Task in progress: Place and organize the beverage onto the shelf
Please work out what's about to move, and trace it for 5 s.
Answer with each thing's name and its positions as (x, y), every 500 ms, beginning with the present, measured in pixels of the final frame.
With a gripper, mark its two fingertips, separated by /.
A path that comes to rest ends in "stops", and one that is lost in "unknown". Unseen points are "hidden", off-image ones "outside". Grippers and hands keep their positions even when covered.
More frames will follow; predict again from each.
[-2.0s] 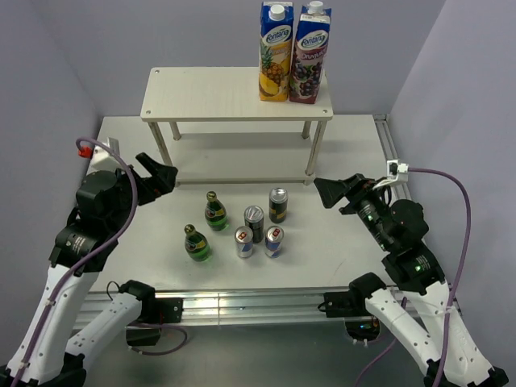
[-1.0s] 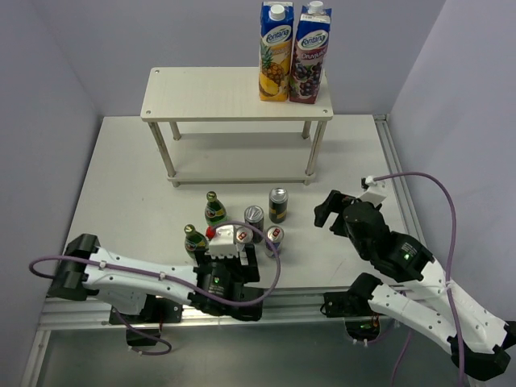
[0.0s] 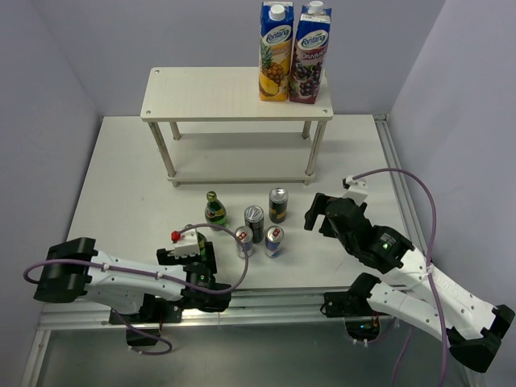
green glass bottle: (196, 244) (196, 244) (197, 239) (198, 231) (201, 226) (203, 218) (200, 205) (196, 188) (193, 171) (168, 95) (166, 70)
green glass bottle: (215, 213) (215, 213) (215, 213) (215, 213) (219, 210) (221, 203) stops
robot's left gripper: (174, 256)/(204, 250) (183, 252)/(209, 242) (188, 243)/(214, 233) (189, 240)/(215, 231) (193, 233)/(219, 227) (194, 223)/(216, 217) (192, 219)/(212, 213) (190, 218)/(211, 213) (185, 188)/(209, 184) (155, 95)/(183, 88) (160, 84)/(186, 80)

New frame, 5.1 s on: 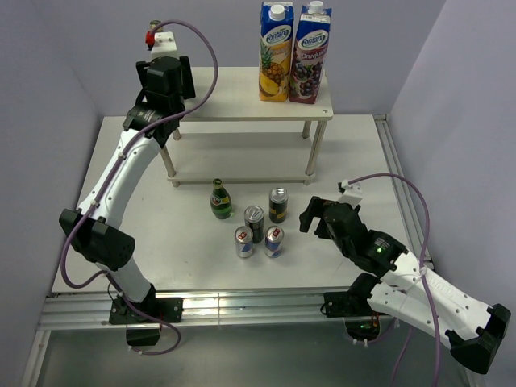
green glass bottle: (167, 69) (162, 77) stops
robot's left gripper: (157, 83)/(182, 79) (153, 90)/(178, 85) (150, 93)/(176, 88) (148, 93)/(180, 86) (151, 94)/(184, 86) (146, 116)/(179, 108) (191, 215)/(219, 213) (207, 216)/(234, 216) (204, 201)/(229, 199) (208, 203)/(232, 202) (213, 195)/(231, 195)

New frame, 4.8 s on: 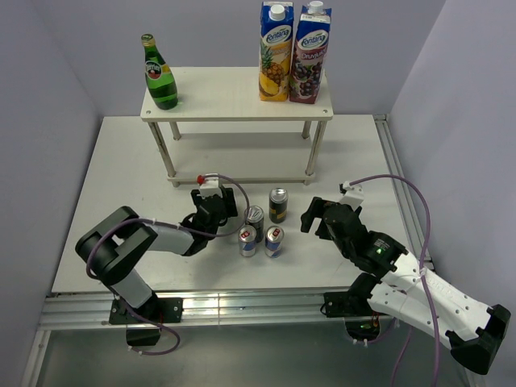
green glass bottle: (218, 199) (213, 185) (207, 111) (213, 81) (198, 75) (191, 73) (188, 74) (196, 75) (203, 75) stops
robot's left gripper: (211, 198)/(233, 197) (205, 200)/(225, 200) (203, 119)/(229, 117) (205, 94)/(232, 94) (182, 87)/(208, 84) (178, 83)/(202, 77) (178, 83)/(204, 76) (186, 87)/(217, 81) (195, 100)/(227, 96) (184, 113)/(216, 107) (211, 113)/(224, 111)

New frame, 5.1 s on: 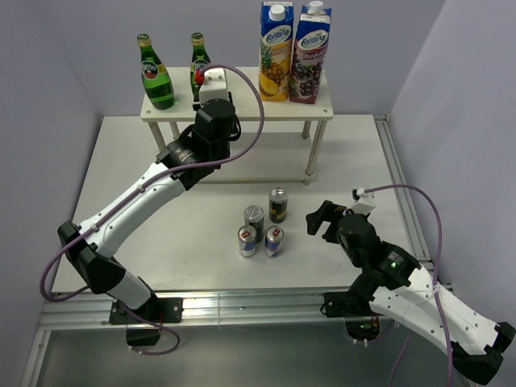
green glass bottle: (203, 75) (203, 75) (201, 75) (192, 73) stops
blue and silver can: (248, 241) (248, 241) (248, 241) (248, 241) (248, 241) (248, 241) (248, 241) (248, 241) (246, 239) (242, 233) (212, 218)
robot's left gripper: (213, 111)/(225, 109) (229, 97)/(234, 96) (220, 90)/(224, 89) (210, 92)/(214, 91) (214, 99)/(222, 98) (198, 167)/(230, 165) (215, 239)/(242, 246) (237, 251)/(263, 261) (237, 240)/(264, 246) (239, 232)/(254, 234) (211, 218)/(227, 219)

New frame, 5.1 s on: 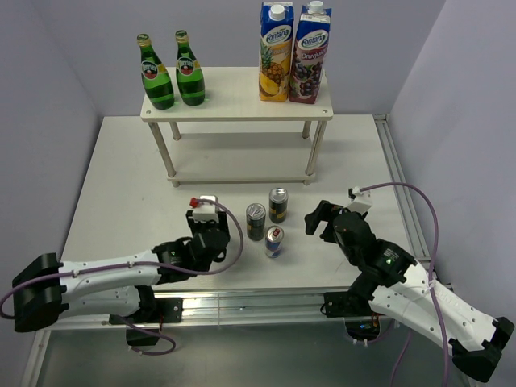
blue and silver can: (209, 217) (193, 173) (189, 150) stops
robot's left gripper: (208, 216)/(225, 216) (189, 181)/(205, 178) (185, 155)/(201, 152) (184, 150)/(199, 146) (179, 146)/(199, 141) (179, 152)/(206, 146) (198, 181)/(227, 179) (235, 243)/(259, 256) (249, 250)/(273, 263) (261, 236)/(287, 247) (265, 233)/(281, 238)

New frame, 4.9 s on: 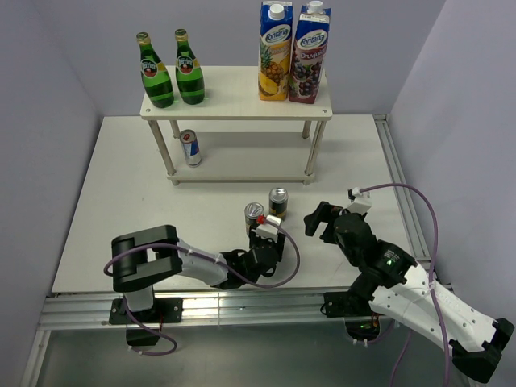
blue and silver can: (270, 235) (254, 237) (219, 185) (215, 153) (212, 146) stops
robot's left gripper: (267, 232)/(282, 237) (255, 237)/(271, 244) (211, 188)/(227, 188) (210, 157)/(226, 157) (206, 153)/(221, 151) (203, 148)/(218, 146) (200, 146)/(222, 143) (202, 156)/(228, 154) (210, 165)/(237, 163) (212, 193)/(239, 195) (231, 229)/(255, 239)

